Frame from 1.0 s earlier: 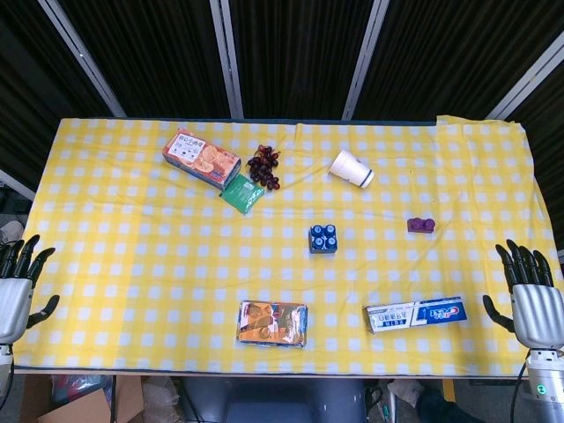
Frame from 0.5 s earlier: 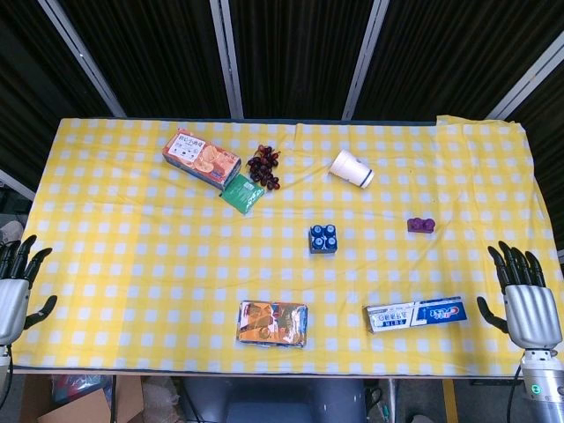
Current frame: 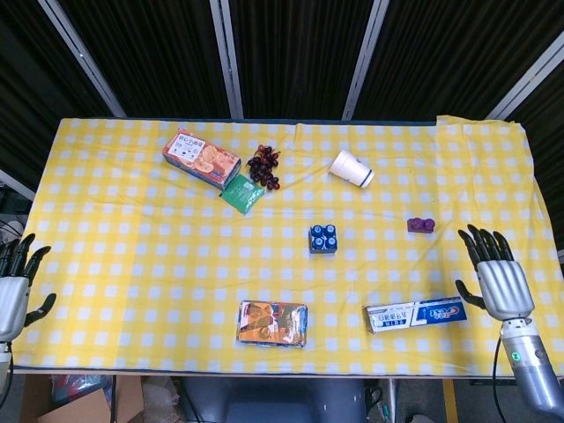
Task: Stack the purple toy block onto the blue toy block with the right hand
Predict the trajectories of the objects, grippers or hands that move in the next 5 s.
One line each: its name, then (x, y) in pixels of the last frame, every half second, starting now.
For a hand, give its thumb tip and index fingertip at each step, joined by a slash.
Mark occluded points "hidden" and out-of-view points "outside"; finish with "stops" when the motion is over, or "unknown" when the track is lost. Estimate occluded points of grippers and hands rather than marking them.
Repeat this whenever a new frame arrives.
purple toy block: (421, 226) (421, 226) (421, 226) (421, 226) (421, 226) (421, 226) (421, 226) (421, 226) (420, 227) (413, 226) (363, 254)
left robot hand: (54, 294)/(49, 248) (54, 293)/(50, 248) (60, 293)/(57, 248) (63, 293)/(60, 248) (65, 293)/(63, 248) (65, 293)/(64, 248) stops
right robot hand: (457, 281)/(459, 231) (435, 230)/(434, 182) (429, 234)/(426, 202) (424, 237)/(422, 208) (422, 238)/(420, 213) (420, 236)/(418, 215) (420, 235)/(418, 217) (419, 234)/(417, 218) (417, 234)/(416, 219) (411, 233)/(410, 219) (363, 261)/(360, 246)

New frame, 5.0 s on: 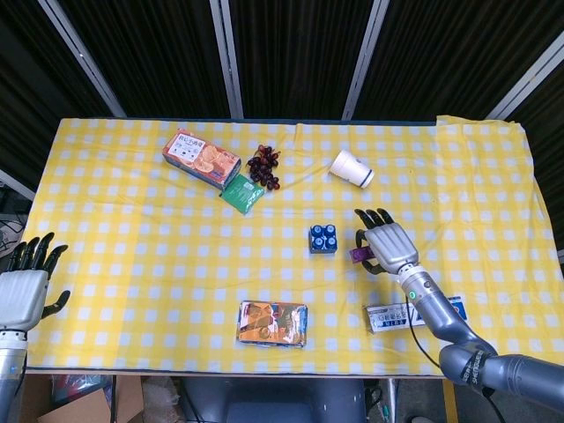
purple toy block: (363, 254) (340, 241) (331, 241) (329, 241) stops
right robot hand: (363, 261)/(360, 246) (338, 249)/(335, 234) (331, 249)/(326, 233) (329, 249)/(324, 233) (327, 250)/(322, 233) (327, 250)/(322, 233) (327, 251)/(323, 234) (328, 252)/(322, 234) (330, 254)/(323, 230) (346, 247)/(331, 205) (422, 271)/(419, 225)

